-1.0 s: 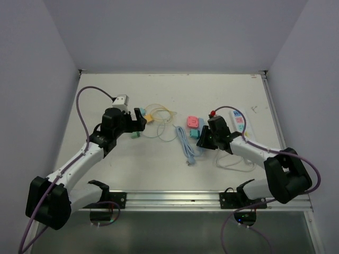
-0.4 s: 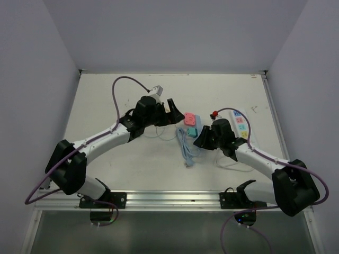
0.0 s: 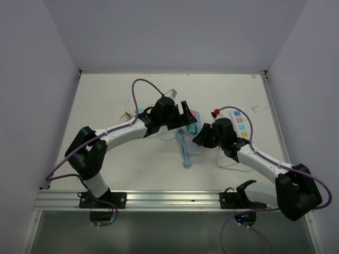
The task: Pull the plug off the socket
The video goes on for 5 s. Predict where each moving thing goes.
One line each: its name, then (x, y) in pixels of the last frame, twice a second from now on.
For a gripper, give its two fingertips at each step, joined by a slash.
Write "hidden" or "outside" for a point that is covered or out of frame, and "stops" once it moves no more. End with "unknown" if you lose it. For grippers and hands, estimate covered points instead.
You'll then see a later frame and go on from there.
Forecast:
teal plug: (192, 129) (192, 126) (193, 125) (189, 119) (172, 118) (151, 123) (152, 128) stops
pink plug adapter: (190, 115) (190, 111) (190, 109) (202, 108) (207, 108) (201, 109) (195, 110) (186, 105) (182, 104) (182, 104) (162, 106)
light blue power strip: (197, 126) (197, 123) (198, 121) (208, 121) (213, 122) (208, 122) (202, 121) (195, 117) (192, 117) (191, 117) (201, 120)
robot's left gripper: (182, 124)/(196, 120) (186, 125)/(197, 122) (192, 123)/(196, 122) (191, 120)/(195, 119) (170, 107)/(173, 106) (150, 121)/(153, 119) (145, 123)/(154, 118) (155, 105)/(167, 100) (173, 106)/(184, 102) (181, 105)/(183, 104) (166, 105)/(168, 104)
robot's right gripper: (193, 140)/(197, 141) (193, 136)/(196, 136) (194, 135)/(198, 136) (197, 132)/(200, 133) (211, 133)/(215, 135) (206, 134)/(210, 135) (201, 135)/(205, 135) (194, 130)/(198, 130) (191, 130)/(194, 129) (190, 130)/(194, 130) (202, 133)/(206, 134)

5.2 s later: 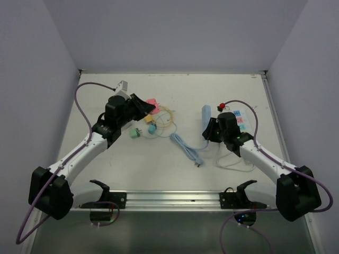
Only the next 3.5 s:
pink plug adapter: (152, 106) (141, 125) (143, 131) stops
light blue power strip: (206, 121) (207, 115) (211, 113) (227, 116) (223, 119) stops
robot's left gripper: (153, 107)/(154, 106) (140, 126)/(142, 125) (136, 131)/(146, 126) (120, 115)/(136, 110) (89, 102)/(110, 96) (40, 88)/(67, 76) (24, 89)/(53, 74) (28, 89)/(56, 75)
robot's right gripper: (204, 133)/(208, 134) (203, 126)/(207, 127) (208, 121)/(211, 124) (221, 122)/(225, 125) (225, 107)/(240, 116) (261, 74)/(285, 84) (277, 74)/(305, 82) (272, 74)/(300, 82)

